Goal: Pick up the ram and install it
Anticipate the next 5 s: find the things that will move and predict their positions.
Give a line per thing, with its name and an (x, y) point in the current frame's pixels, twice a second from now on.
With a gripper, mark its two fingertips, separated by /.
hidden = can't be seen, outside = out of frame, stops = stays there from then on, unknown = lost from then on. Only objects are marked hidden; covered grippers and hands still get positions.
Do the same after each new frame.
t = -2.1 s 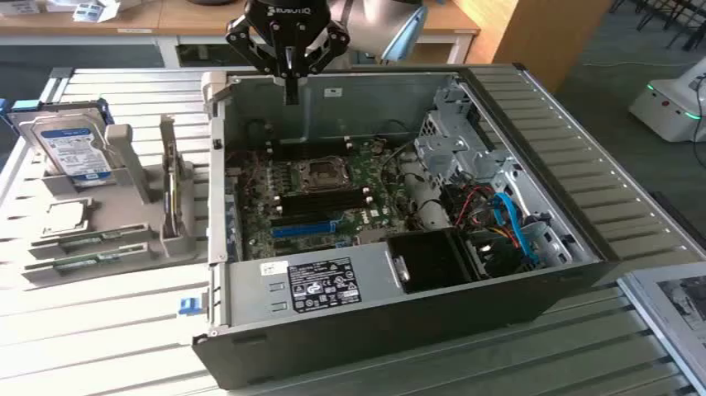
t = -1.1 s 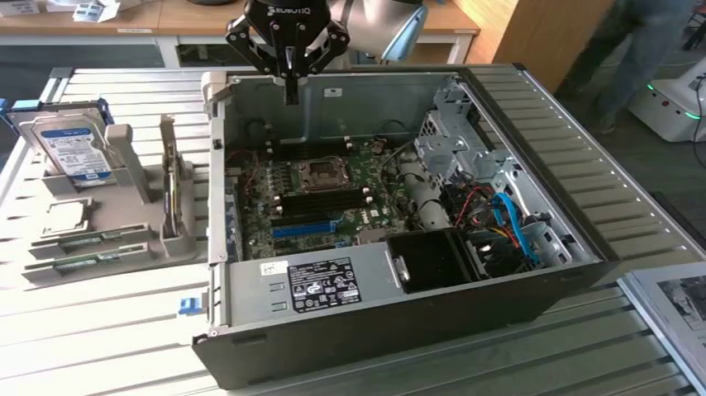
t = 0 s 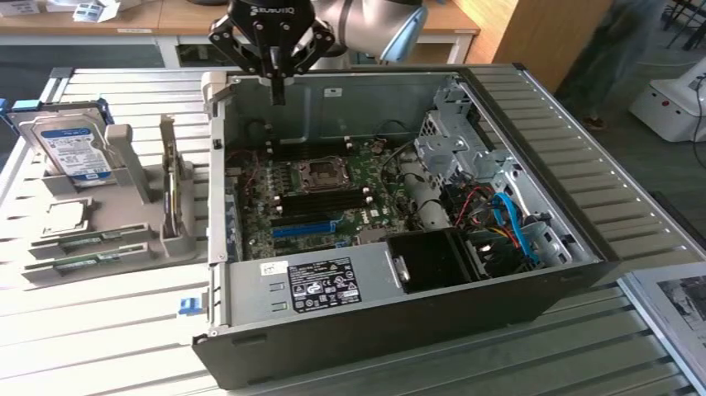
black two-finger gripper: (276, 105)/(282, 105) (264, 105)/(270, 105) (252, 105)/(258, 105) (239, 106)/(246, 106) (224, 107)/(231, 107) (207, 108)/(215, 108) (190, 108)/(198, 108) (173, 109)/(181, 109) (157, 110)/(165, 109) (140, 111)/(149, 110) (124, 111)/(133, 110)

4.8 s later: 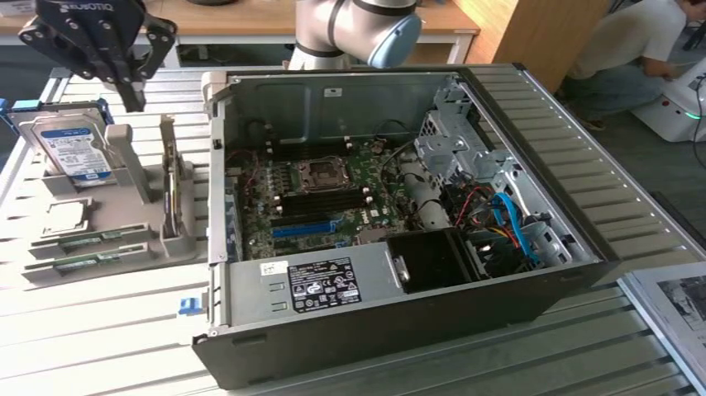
black two-finger gripper: (130, 111)/(139, 110) (114, 112)/(123, 111) (99, 113)/(108, 112) (83, 113)/(92, 112) (65, 114)/(75, 113) (49, 115)/(58, 114) (34, 116)/(44, 114) (27, 116)/(37, 115) (20, 116)/(30, 115) (12, 117)/(22, 115) (11, 117)/(21, 116)

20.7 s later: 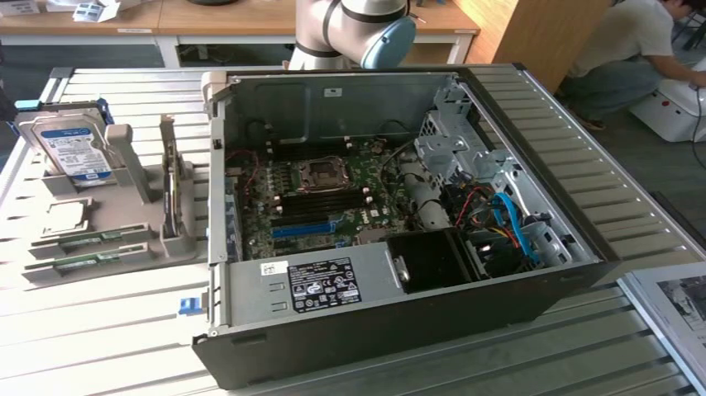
black two-finger gripper: (9, 120)/(13, 116) (9, 120)/(13, 116) (9, 120)/(13, 116) (9, 120)/(13, 116) (9, 121)/(14, 116) (12, 124)/(17, 120) (13, 127)/(18, 123) (14, 131)/(18, 126) (14, 134)/(18, 129) (14, 137)/(19, 133) (14, 140)/(19, 135)

